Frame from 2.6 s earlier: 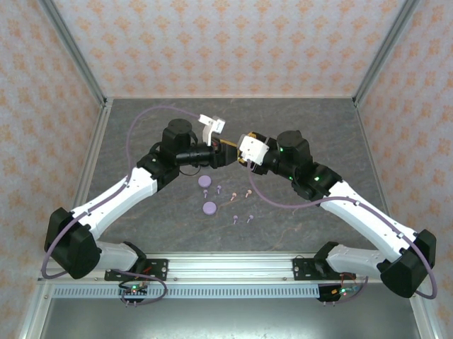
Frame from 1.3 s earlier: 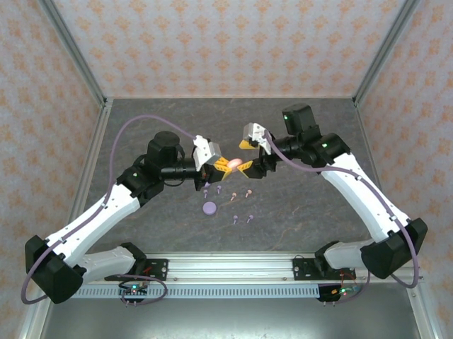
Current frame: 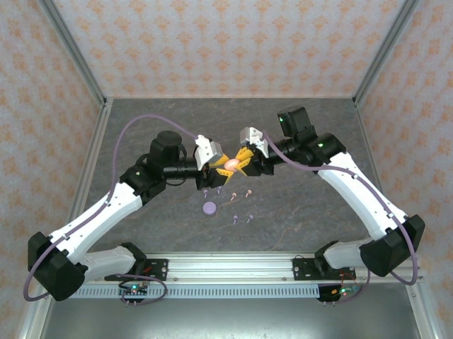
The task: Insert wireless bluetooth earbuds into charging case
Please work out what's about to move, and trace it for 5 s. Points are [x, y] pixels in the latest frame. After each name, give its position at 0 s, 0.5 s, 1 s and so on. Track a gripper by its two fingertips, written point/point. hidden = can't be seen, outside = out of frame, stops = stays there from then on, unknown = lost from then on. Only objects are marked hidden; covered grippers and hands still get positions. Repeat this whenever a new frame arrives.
pink charging case: [231, 165] [232, 165] [233, 163] [233, 162] [229, 164] [221, 166] [218, 165] [217, 165] [218, 167] [223, 168] [227, 167]
robot's left gripper: [229, 161]/[233, 173] [231, 165]/[233, 169] [232, 166]/[233, 169] [232, 166]/[233, 170] [228, 170]/[229, 174] [217, 170]/[218, 174] [214, 169]/[216, 174] [214, 169]/[216, 174] [214, 171]/[216, 175] [222, 170]/[223, 174] [228, 171]/[229, 174]
robot's right gripper: [237, 169]/[236, 161] [236, 168]/[236, 160] [236, 168]/[236, 152] [240, 156]/[242, 140] [253, 152]/[262, 139] [233, 184]/[241, 182] [230, 196]/[238, 195] [230, 196]/[235, 196] [232, 192]/[235, 191] [238, 160]/[242, 158] [238, 154]/[241, 151]

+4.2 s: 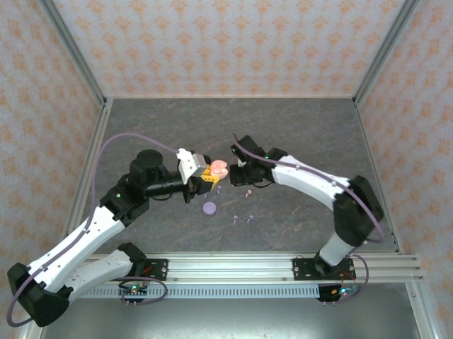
pink charging case: [219, 169] [226, 167] [227, 167] [227, 167] [228, 167] [228, 167] [229, 166] [226, 163] stops
robot's left gripper: [216, 173]/[218, 177] [225, 171]/[227, 174] [228, 171]/[229, 174] [228, 170]/[229, 173] [228, 170]/[229, 174] [228, 170]/[230, 174] [228, 169]/[230, 173] [223, 164]/[225, 168] stops
robot's right gripper: [233, 180]/[236, 179] [241, 151]/[245, 148] [234, 158]/[236, 155] [230, 163]/[232, 160] [228, 164]/[231, 161] [226, 167]/[230, 162] [230, 165]/[240, 153] [252, 164]/[266, 162] [247, 188]/[258, 188] [244, 195]/[252, 194] [244, 193]/[250, 192]

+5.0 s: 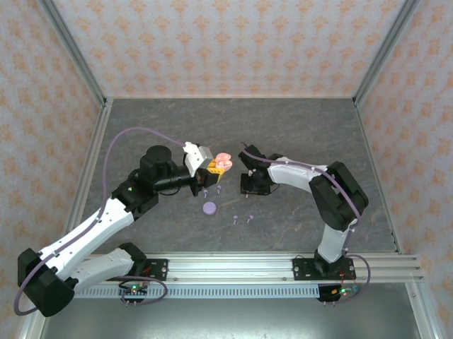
pink earbud: [248, 194] [246, 194] hidden hidden hidden [228, 164] hidden hidden hidden [231, 165] [233, 168]
robot's right gripper: [244, 193]/[250, 192] [244, 191]/[248, 191] [246, 163]/[250, 163] [246, 146]/[250, 145] [231, 151]/[235, 149] [226, 153]/[230, 151] [225, 154]/[229, 152] [226, 156]/[229, 154] [222, 158]/[231, 154] [229, 149]/[243, 141] [219, 161]/[225, 155]

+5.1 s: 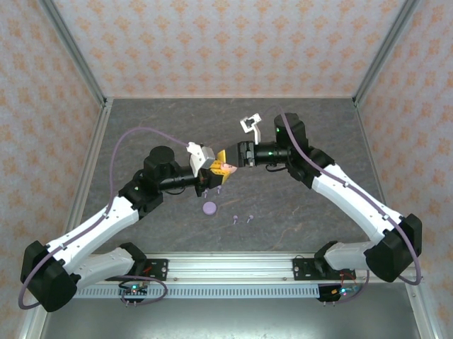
pink charging case: [228, 165] [228, 164] [228, 162] [220, 151] [222, 149] [224, 158] stops
robot's left gripper: [228, 167]/[229, 171] [228, 167]/[230, 171] [227, 165]/[229, 168] [217, 154]/[219, 155] [224, 152]/[227, 152] [225, 161]/[228, 160] [222, 160]/[229, 159] [211, 138]/[221, 138] [175, 136]/[190, 134] [150, 146]/[165, 139] [147, 146]/[163, 139]
robot's right gripper: [220, 161]/[225, 155] [225, 165]/[229, 157] [239, 162]/[247, 151] [260, 160]/[280, 150] [261, 156]/[281, 148] [261, 156]/[281, 148] [253, 160]/[273, 153] [243, 169]/[263, 163] [218, 196]/[236, 182] [198, 205]/[216, 188] [204, 210]/[222, 193]

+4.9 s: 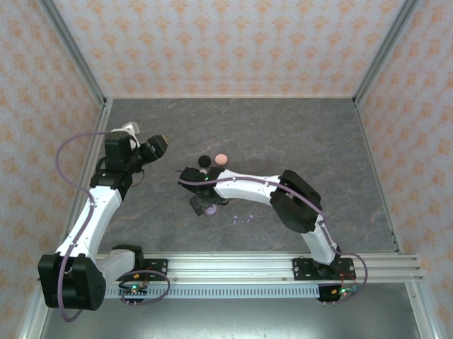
robot's left gripper: [147, 146]/[163, 139] [147, 146]/[163, 139] [148, 147]/[163, 140] [148, 148]/[163, 141] [147, 148]/[163, 141] [153, 146]/[167, 141] [183, 133]/[194, 140] [207, 145]/[214, 153] [217, 152]/[223, 156] [218, 153]/[223, 158] [220, 155]/[223, 158]
robot's right gripper: [203, 210]/[221, 192] [213, 216]/[231, 198] [217, 216]/[235, 200] [209, 213]/[225, 198] [212, 211]/[222, 203] [216, 191]/[225, 182] [222, 166]/[228, 153] [219, 161]/[223, 149] stops

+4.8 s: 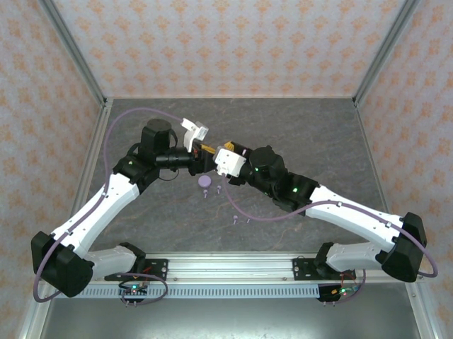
purple charging case: hidden hidden [223, 160] [225, 160] [226, 159] [225, 160] [225, 159] [219, 158] [208, 155] stops
robot's left gripper: [219, 154]/[223, 158] [220, 157]/[222, 159] [221, 160]/[223, 163] [223, 162]/[224, 165] [223, 162]/[224, 165] [223, 163]/[224, 166] [223, 164]/[225, 167] [218, 161]/[220, 164] [203, 159]/[205, 163] stops
robot's right gripper: [220, 161]/[223, 149] [225, 168]/[233, 143] [239, 167]/[250, 144] [233, 167]/[243, 148] [235, 157]/[246, 138] [235, 162]/[246, 142] [231, 160]/[242, 141] [244, 158]/[259, 141] [242, 190]/[255, 186] [229, 212]/[241, 209] [229, 221]/[238, 218]

